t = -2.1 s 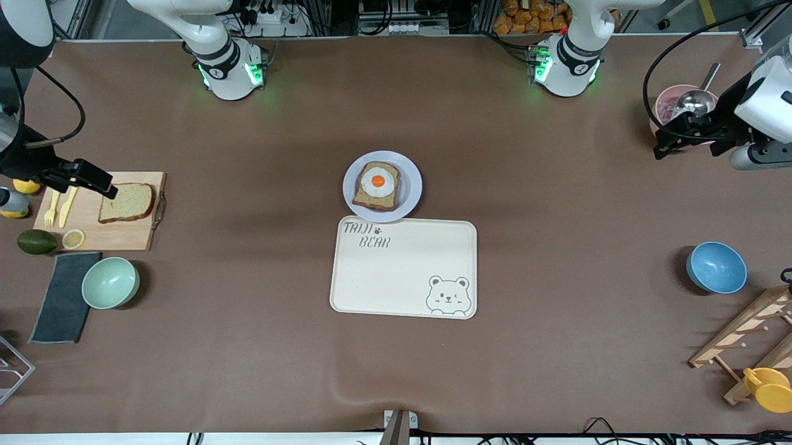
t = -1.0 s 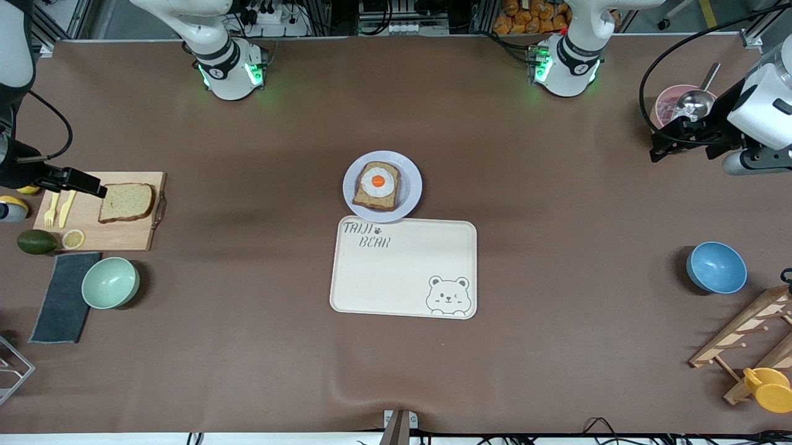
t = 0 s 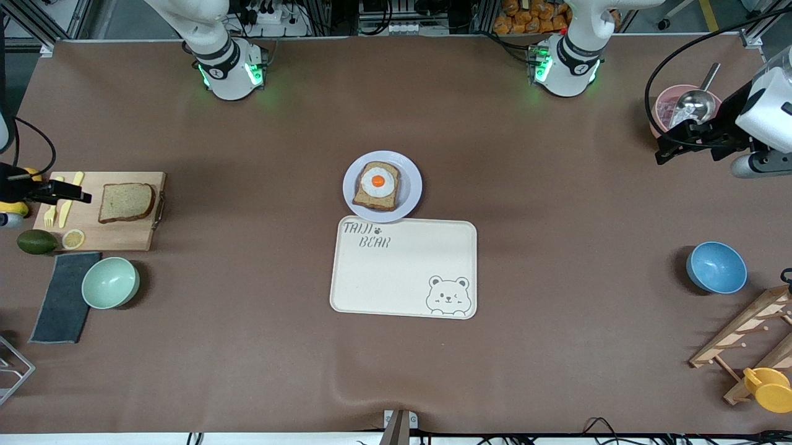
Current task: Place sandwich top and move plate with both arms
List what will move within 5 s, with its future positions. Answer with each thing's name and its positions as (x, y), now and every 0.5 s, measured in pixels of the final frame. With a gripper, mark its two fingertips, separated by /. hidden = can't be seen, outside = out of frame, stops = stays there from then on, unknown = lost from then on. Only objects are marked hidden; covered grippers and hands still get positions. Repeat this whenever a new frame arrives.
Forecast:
plain bread slice: (126, 203) (126, 203) (126, 203) (126, 203) (126, 203) (126, 203) (129, 203) (143, 203) (166, 202) (220, 202) (275, 203)
robot's left gripper: (659, 160)/(710, 156) (658, 162)/(709, 158) (660, 163)/(712, 160) (658, 168)/(709, 164) (648, 170)/(699, 168) (647, 173)/(697, 171) (644, 175)/(693, 170) (639, 174)/(689, 170) (635, 174)/(685, 170) (631, 173)/(681, 169) (627, 175)/(676, 172)
robot's right gripper: (57, 201)/(89, 199) (62, 205)/(90, 200) (76, 203)/(98, 199) (90, 205)/(105, 202) (100, 204)/(112, 202) (106, 204)/(109, 203) (110, 204)/(112, 203) (111, 206)/(113, 205) (143, 203)/(145, 202) (203, 206)/(205, 206) (254, 206)/(256, 205)

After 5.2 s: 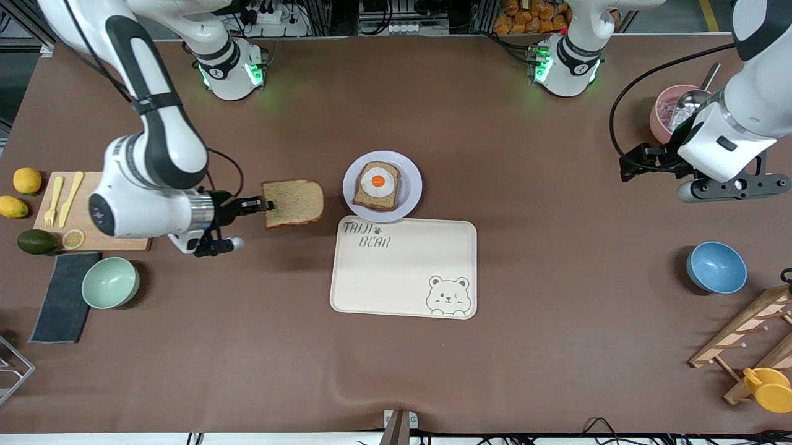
plain bread slice: (292, 203) (337, 197) (365, 192) (372, 188) (378, 183) stops
robot's left gripper: (624, 177)/(674, 174) (621, 182)/(670, 179) (620, 185)/(668, 181) (617, 186)/(665, 182) (616, 186)/(664, 183) (608, 186)/(655, 184) (579, 197)/(623, 197) (534, 204)/(571, 205) (493, 205)/(524, 204) (466, 201)/(490, 200) (440, 195)/(458, 195)
robot's right gripper: (270, 205)/(273, 205) (315, 200)/(318, 199) (343, 193)/(345, 193) (351, 187)/(354, 187) (357, 183)/(360, 182) (353, 185)/(363, 183) (349, 186)/(365, 184) (319, 191)/(345, 189) (253, 206)/(279, 207) (195, 209)/(222, 210) (152, 210)/(182, 211)

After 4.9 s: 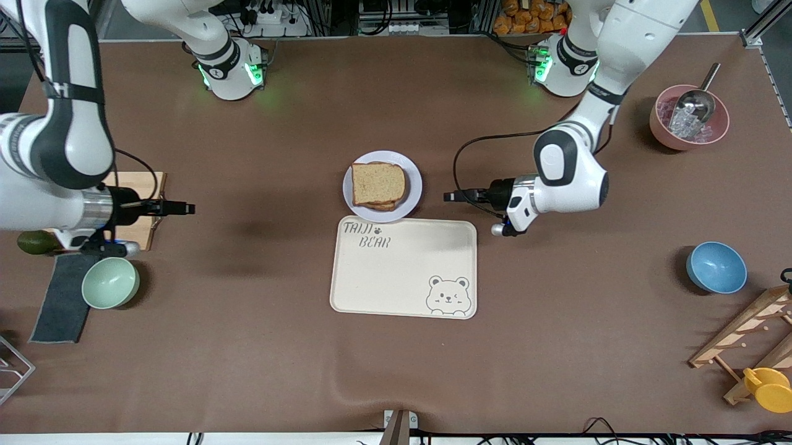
plain bread slice: (379, 183) (379, 183) (379, 183) (379, 183) (379, 183) (379, 183) (379, 183) (372, 180) (366, 178) (362, 179) (377, 206)
pale lavender round plate: (382, 187) (382, 187) (382, 187) (382, 187) (382, 187) (382, 187) (382, 187) (377, 184) (370, 182) (367, 182) (383, 208)
bread slice with fried egg: (377, 185) (377, 185) (377, 185) (377, 185) (377, 185) (377, 185) (377, 185) (372, 183) (366, 181) (362, 182) (378, 208)
robot's left gripper: (444, 197)/(462, 197) (437, 189)/(450, 192) (426, 182)/(437, 189) (421, 175)/(427, 182) (421, 176)/(425, 182) (417, 181)/(420, 187) (414, 187)/(416, 190) (414, 189)/(415, 190) (405, 184)/(406, 184) (402, 183)/(402, 184) (414, 203)/(414, 204)
robot's right gripper: (161, 208)/(191, 209) (97, 216)/(130, 212) (69, 213)/(107, 210) (54, 180)/(98, 181) (38, 183)/(85, 184) stops

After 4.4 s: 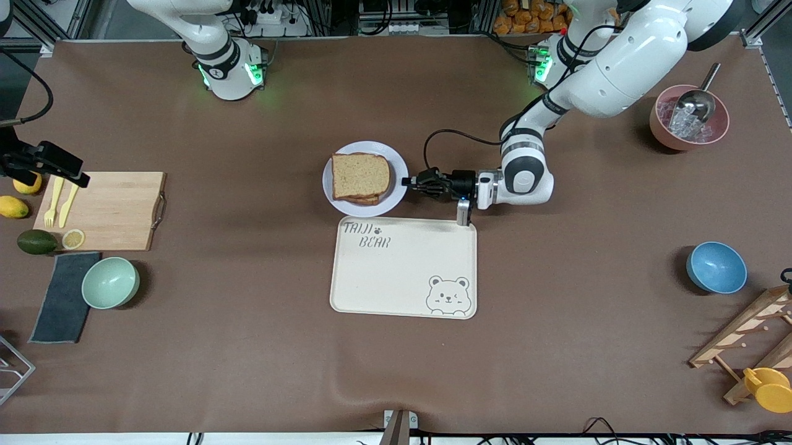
plain bread slice: (360, 176) (375, 203) (390, 230) (404, 255) (411, 263) stops
pale lavender round plate: (365, 179) (381, 205) (397, 230) (412, 253) (417, 261) stops
bread slice with fried egg: (360, 179) (376, 205) (392, 231) (407, 255) (413, 262) stops
robot's left gripper: (402, 182)/(402, 183) (412, 200)/(412, 201) (439, 230)/(439, 230) (450, 253)/(450, 253) (453, 261)/(454, 261) (459, 261)/(461, 265) (459, 263)/(462, 264) (465, 267)/(469, 266) (470, 270)/(475, 266) (495, 271)/(503, 267) (513, 263)/(531, 262)

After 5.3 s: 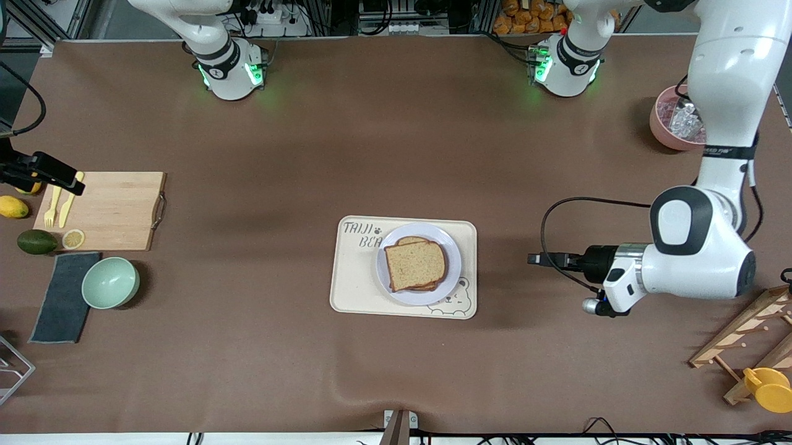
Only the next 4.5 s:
robot's left gripper: (530, 258)/(554, 262) (568, 239)/(603, 245) (615, 218)/(661, 223) (647, 214)/(696, 215) (664, 191)/(717, 190) (665, 179)/(717, 178) (669, 181)/(722, 179) (675, 182)/(728, 179) (675, 181)/(726, 177) (673, 180)/(724, 175)

